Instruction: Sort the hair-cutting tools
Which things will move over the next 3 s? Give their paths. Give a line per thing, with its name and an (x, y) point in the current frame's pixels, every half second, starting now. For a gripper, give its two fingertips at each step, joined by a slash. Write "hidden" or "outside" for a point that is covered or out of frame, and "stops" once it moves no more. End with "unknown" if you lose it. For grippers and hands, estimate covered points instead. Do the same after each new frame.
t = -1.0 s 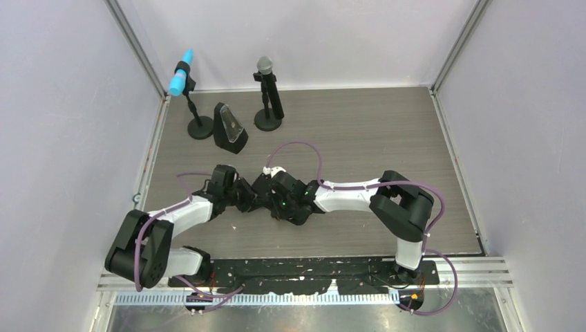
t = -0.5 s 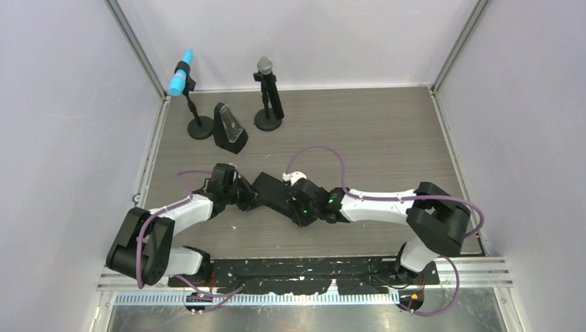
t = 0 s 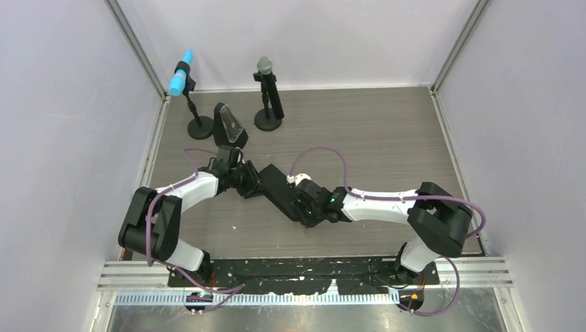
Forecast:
black zippered case: (286, 192) (270, 188) (268, 186) (273, 186) (286, 192) (302, 200) (303, 201)
robot's left gripper: (263, 192)/(269, 187) (255, 203)/(263, 196) (262, 205)/(262, 205) (269, 204)/(269, 204) (287, 215)/(289, 215) (245, 189)/(268, 188) (178, 184)/(208, 178)
robot's right gripper: (303, 222)/(304, 222) (268, 216)/(268, 216) (271, 219)/(271, 218) (300, 208)/(301, 208) (320, 192)/(341, 186) (382, 171)/(412, 175) (426, 175)/(456, 187)

